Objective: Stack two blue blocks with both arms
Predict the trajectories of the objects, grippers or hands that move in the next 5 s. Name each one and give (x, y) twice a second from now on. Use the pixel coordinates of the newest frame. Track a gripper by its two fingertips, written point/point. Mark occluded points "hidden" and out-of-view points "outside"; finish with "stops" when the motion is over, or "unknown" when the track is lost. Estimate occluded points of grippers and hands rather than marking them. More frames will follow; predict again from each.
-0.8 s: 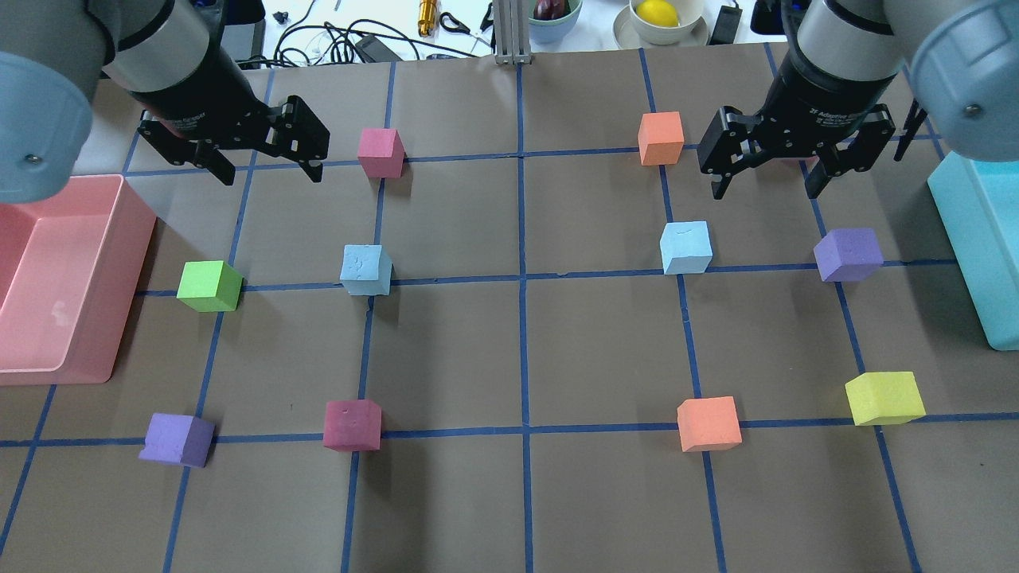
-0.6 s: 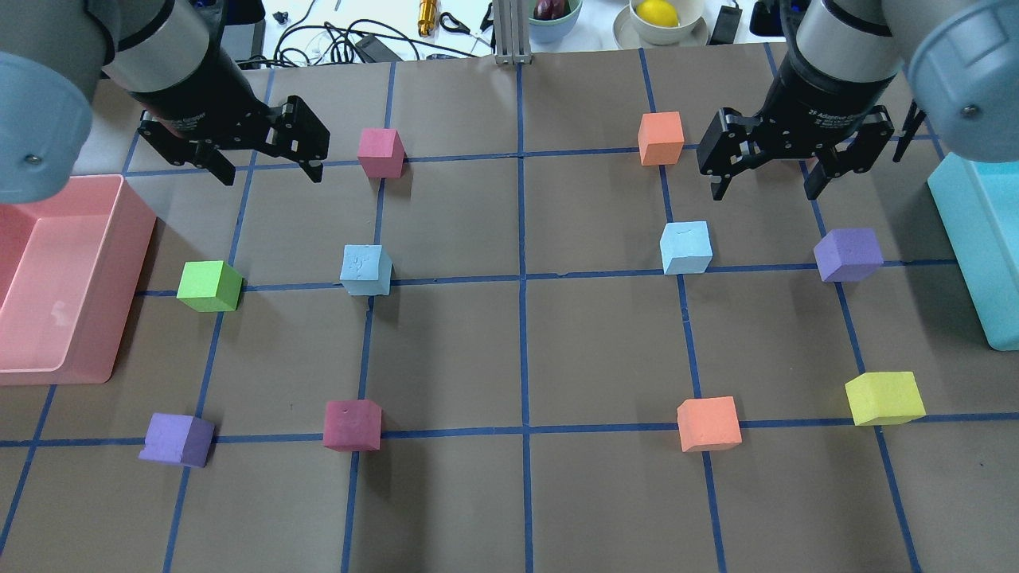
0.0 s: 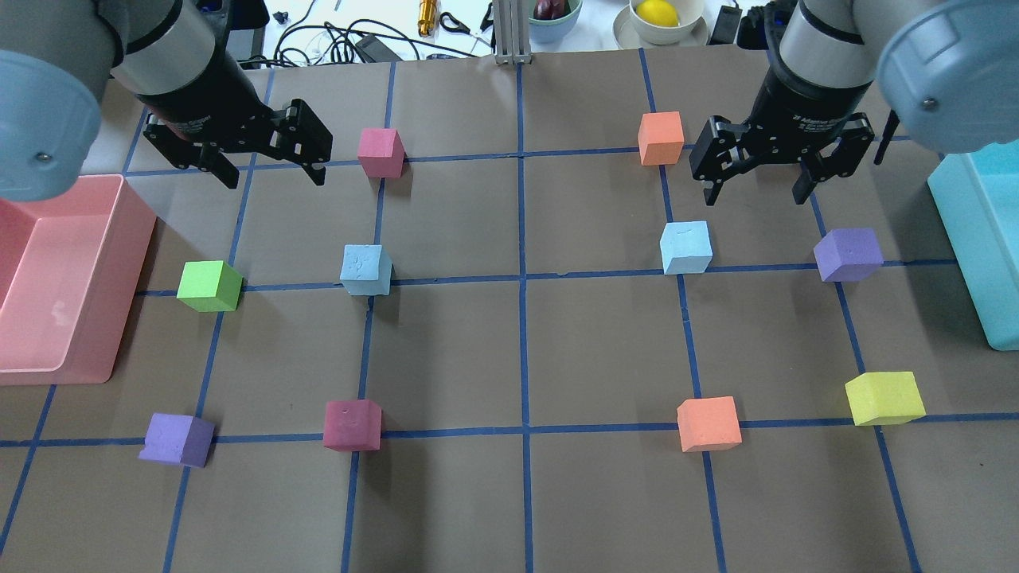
light blue block: (366, 269) (366, 269) (366, 269) (366, 269) (366, 269) (366, 269) (365, 262) (358, 242) (357, 222) (374, 217) (403, 220)
light blue block: (686, 247) (686, 247) (686, 247) (686, 247) (682, 245) (643, 228) (566, 246) (527, 261) stops
robot's left gripper: (241, 183)/(320, 179) (258, 195)/(332, 191) (304, 222)/(366, 219) (328, 247)/(384, 245) (340, 258)/(393, 256) (346, 269)/(395, 267) (354, 261)/(385, 260) (347, 240)/(379, 239) (344, 221)/(378, 219) (352, 211)/(387, 208) (389, 217)/(424, 213)
robot's right gripper: (710, 200)/(791, 199) (682, 196)/(750, 196) (664, 209)/(722, 208) (657, 251)/(713, 250) (665, 242)/(702, 242) (626, 226)/(660, 227) (546, 243)/(580, 245) (510, 259)/(543, 260) (506, 262)/(544, 264) (504, 248)/(559, 252) (569, 196)/(629, 205)

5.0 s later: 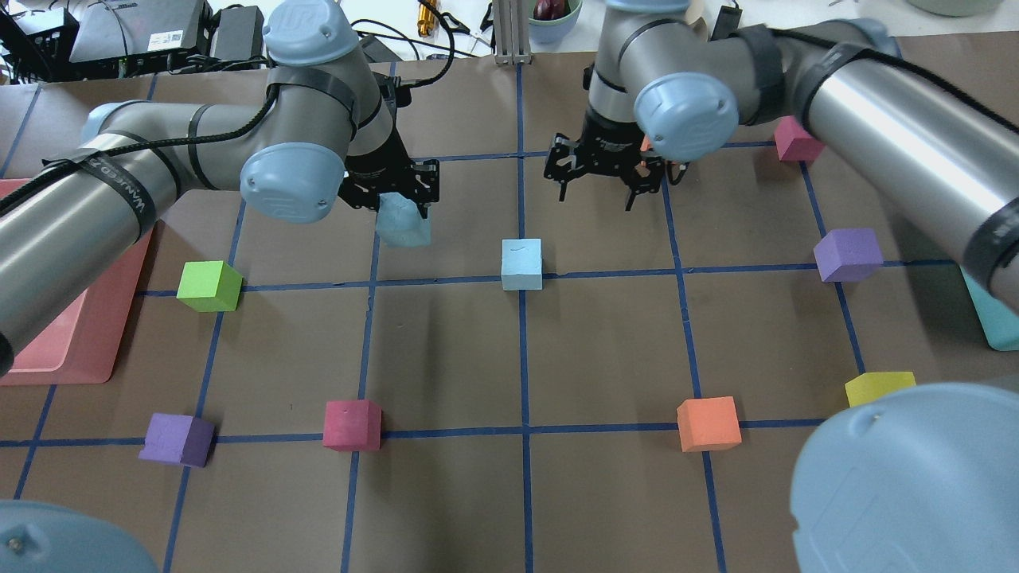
light blue block: (403, 220) (456, 215) (503, 237) (509, 239) (514, 241) stops
robot's left gripper: (389, 217)/(424, 213) (441, 212)/(476, 206) (487, 233)/(522, 229) (497, 232)/(531, 228) (499, 237)/(533, 233) (500, 240)/(534, 236) (504, 244)/(539, 240) (492, 221)/(551, 213) (369, 151)/(437, 147) (234, 153)/(311, 151) (210, 177)/(290, 179)
robot's right gripper: (569, 196)/(629, 205) (673, 147)/(739, 159) (737, 139)/(820, 146) (729, 153)/(815, 157) stops

